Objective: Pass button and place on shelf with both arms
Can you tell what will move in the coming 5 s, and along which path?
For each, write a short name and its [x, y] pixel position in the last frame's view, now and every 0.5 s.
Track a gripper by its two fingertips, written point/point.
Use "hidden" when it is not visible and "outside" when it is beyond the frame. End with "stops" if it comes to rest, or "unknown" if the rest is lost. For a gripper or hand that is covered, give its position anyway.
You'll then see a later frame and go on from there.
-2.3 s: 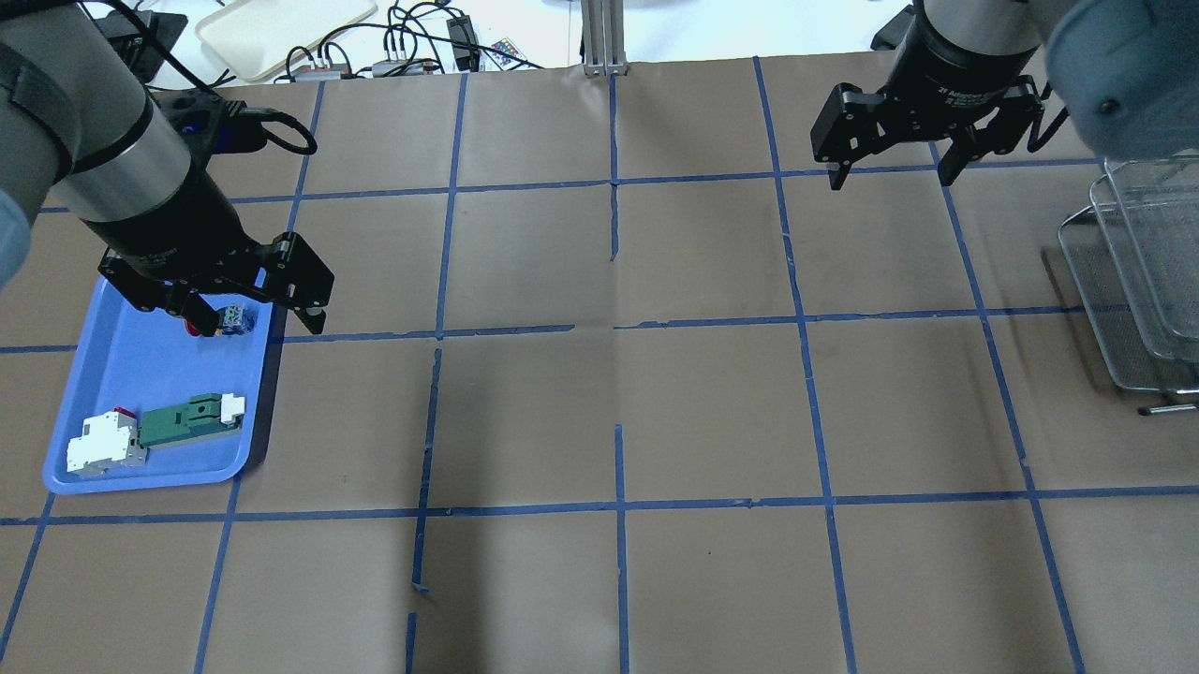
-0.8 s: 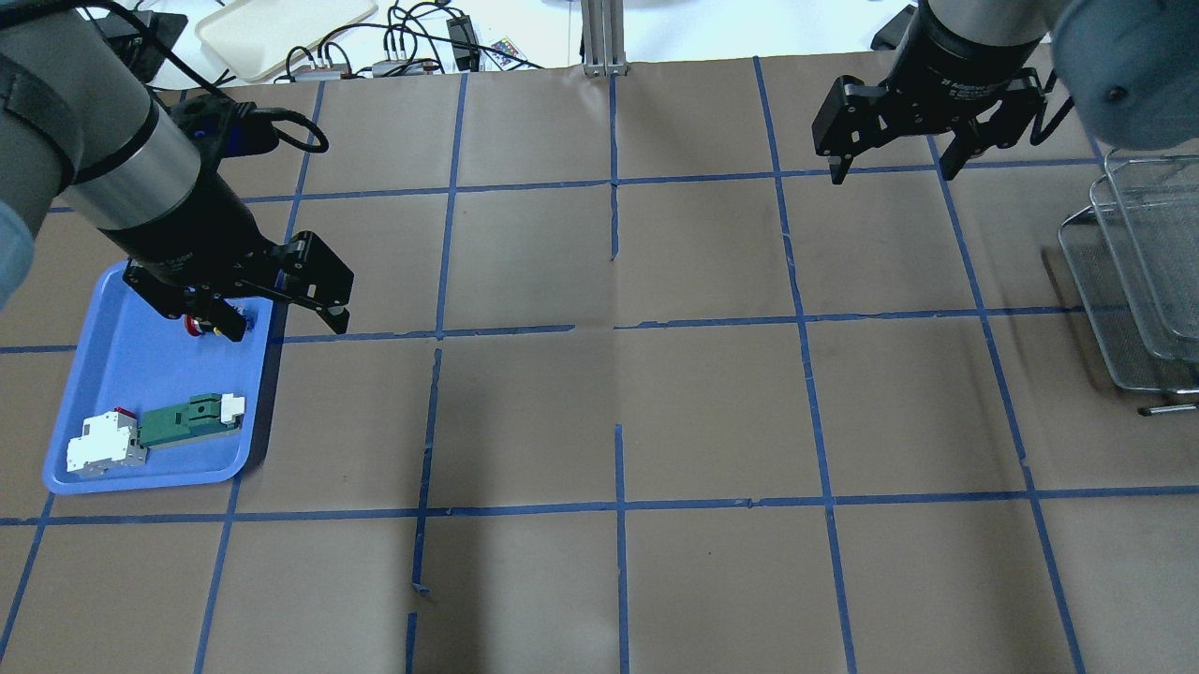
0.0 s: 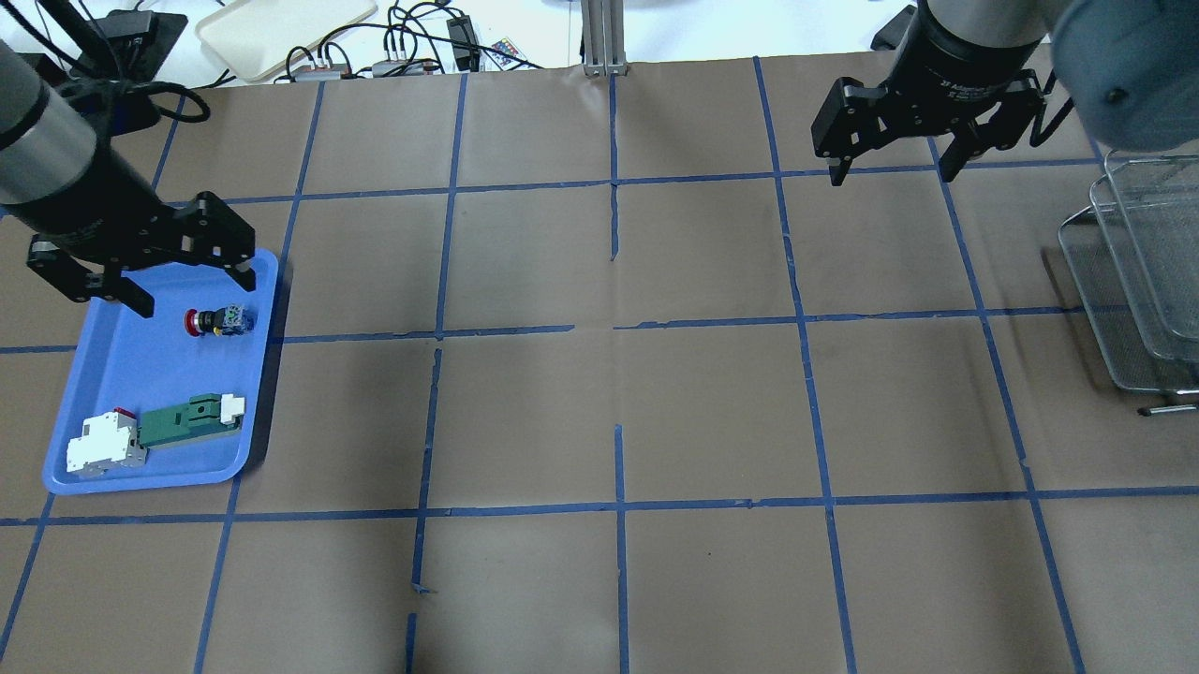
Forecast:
red-capped push button: [219, 320] [219, 320] [219, 320] [219, 320] [219, 320] [219, 320] [219, 320] [219, 320] [217, 321] [212, 320] [233, 274]
robot's left gripper: [161, 311]/[255, 288] [70, 297]/[149, 248] [77, 306]/[129, 244] [127, 307]/[153, 244] [167, 325]/[180, 266] [184, 340]/[194, 283] [190, 349]/[201, 292] [196, 354]/[207, 298] [205, 346]/[211, 311] [202, 338]/[207, 313] [211, 295]/[217, 269]

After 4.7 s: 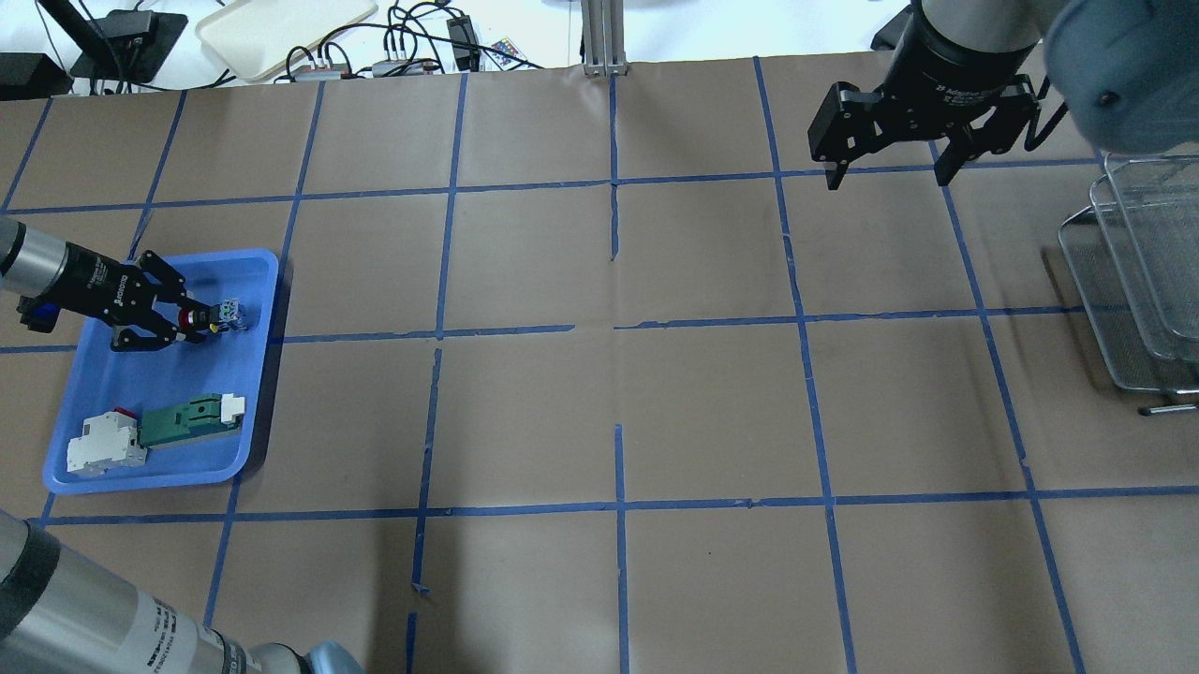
red-capped push button: [210, 318] [246, 250] [384, 209] [534, 201] [622, 209] [689, 218] [710, 228] [722, 234] stops
robot's left gripper: [199, 329]/[205, 304] [231, 275]/[237, 248] [369, 232]/[374, 204] [534, 227]/[535, 197] [622, 239]/[620, 208] [671, 255]/[667, 223] [690, 270]/[684, 238] stops
robot's right gripper: [836, 180]/[936, 177] [834, 179]/[934, 173] [798, 176]/[887, 159] [804, 188]/[871, 142] [832, 202]/[858, 128] [852, 213]/[840, 131] [837, 229]/[811, 149] [808, 242]/[792, 170] [784, 252]/[769, 182] [763, 259]/[749, 189] [743, 266]/[728, 196]

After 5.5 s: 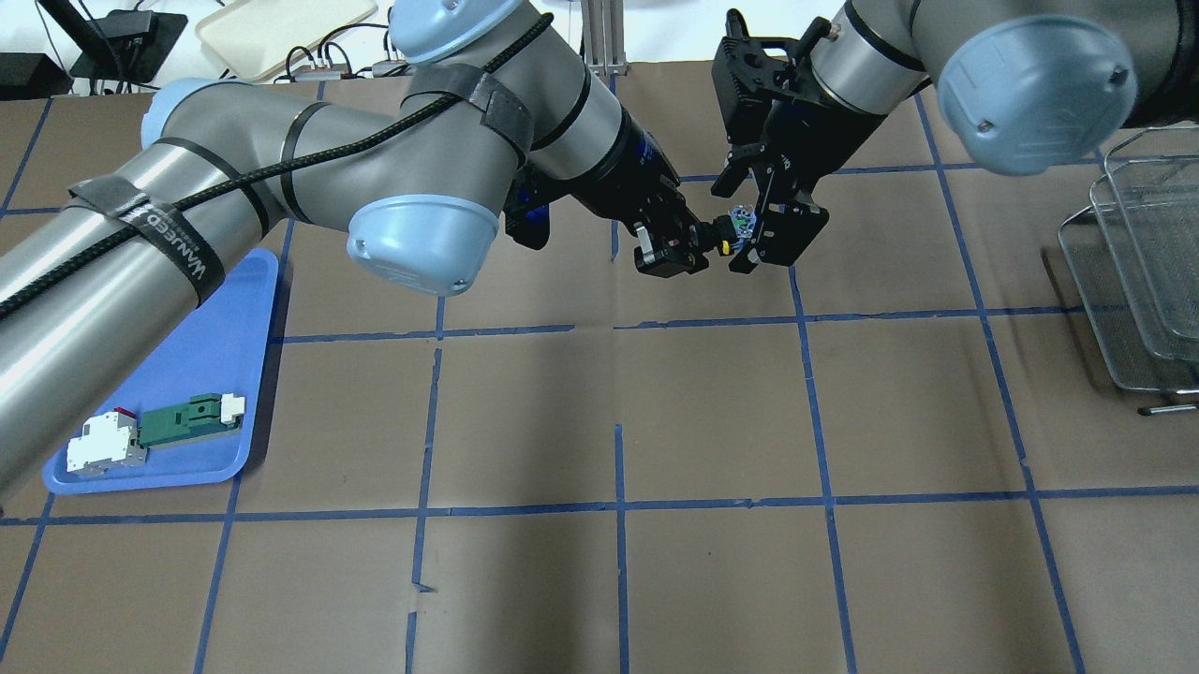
red-capped push button: [723, 230] [723, 229] [725, 230] [725, 230] [736, 228] [811, 212] [988, 203] [1148, 234] [1195, 261] stops
robot's left gripper: [699, 267]/[694, 235] [700, 266]/[694, 233] [701, 265]/[696, 232] [707, 270]/[700, 224] [708, 282]/[698, 205] [609, 260]/[623, 180] [413, 250]/[469, 187] [267, 246]/[358, 214] [208, 285]/[309, 266] [195, 309]/[293, 305] [208, 308]/[306, 304]
robot's right gripper: [736, 268]/[720, 198] [740, 274]/[724, 206] [738, 261]/[731, 230] [739, 261]/[731, 229] [741, 259]/[733, 228] [835, 237]/[829, 206] [1048, 224]/[1038, 194] outside outside outside [1118, 216]/[1118, 139]

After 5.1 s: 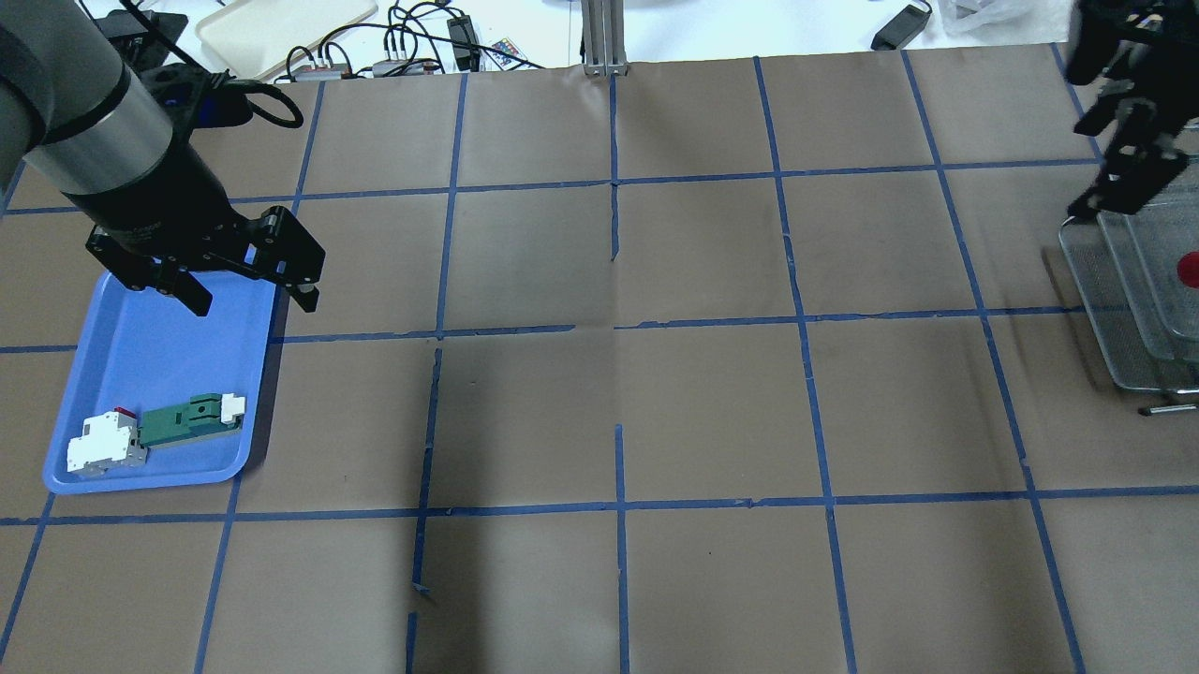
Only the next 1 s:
robot's right gripper: [1076, 209]/[1084, 132] [889, 182]/[946, 113] [856, 163]/[950, 131]

